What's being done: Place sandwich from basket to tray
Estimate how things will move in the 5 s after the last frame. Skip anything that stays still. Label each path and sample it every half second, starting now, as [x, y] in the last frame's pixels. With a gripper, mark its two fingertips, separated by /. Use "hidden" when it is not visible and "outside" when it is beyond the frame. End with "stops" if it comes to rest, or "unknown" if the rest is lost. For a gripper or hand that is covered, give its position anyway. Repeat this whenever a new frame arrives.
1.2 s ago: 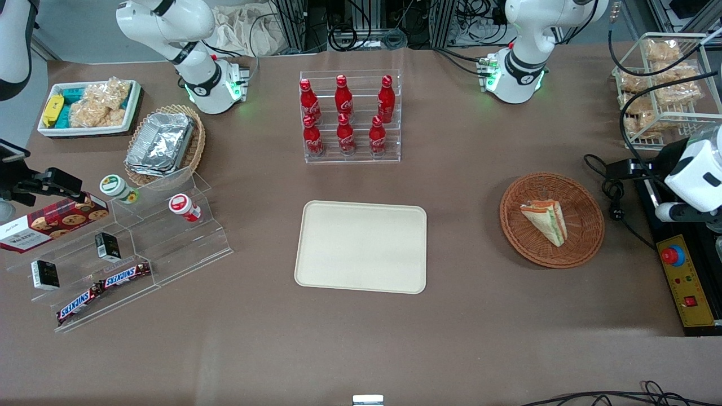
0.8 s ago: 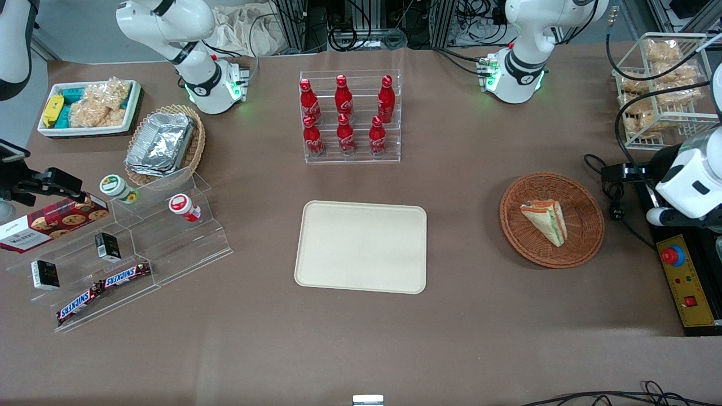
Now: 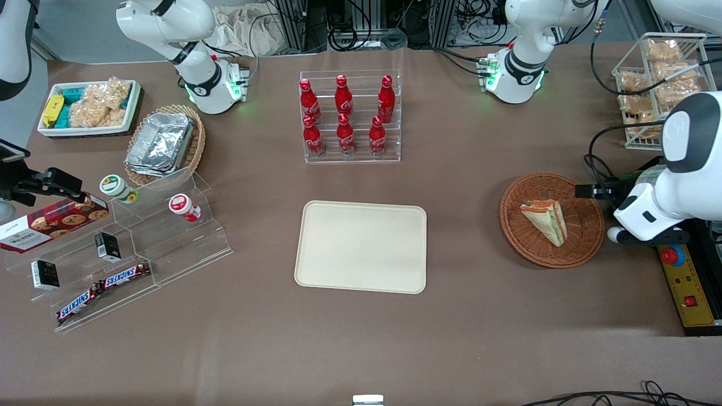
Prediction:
triangular sandwich: [546, 220] [546, 220] [546, 220] [546, 220] [546, 220] [566, 217] [574, 208] [521, 213] [454, 237] [421, 250] [408, 249]
gripper: [579, 192]/[618, 191] [561, 200]/[596, 196] [549, 212]/[578, 202] [544, 228]/[568, 213] [548, 226]/[560, 218] [566, 225]/[573, 221] [587, 204]/[592, 202] [525, 210]/[530, 210] [448, 238]/[453, 238] [413, 249]/[418, 250] [411, 246]/[415, 247]

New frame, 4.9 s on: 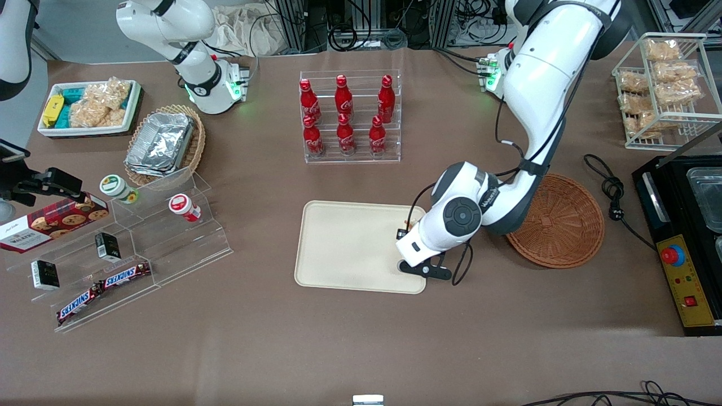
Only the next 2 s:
gripper: [411, 247]/[415, 247] [405, 246]/[421, 248] [408, 238]/[441, 241] [482, 211]/[521, 211] [569, 204]/[611, 205]

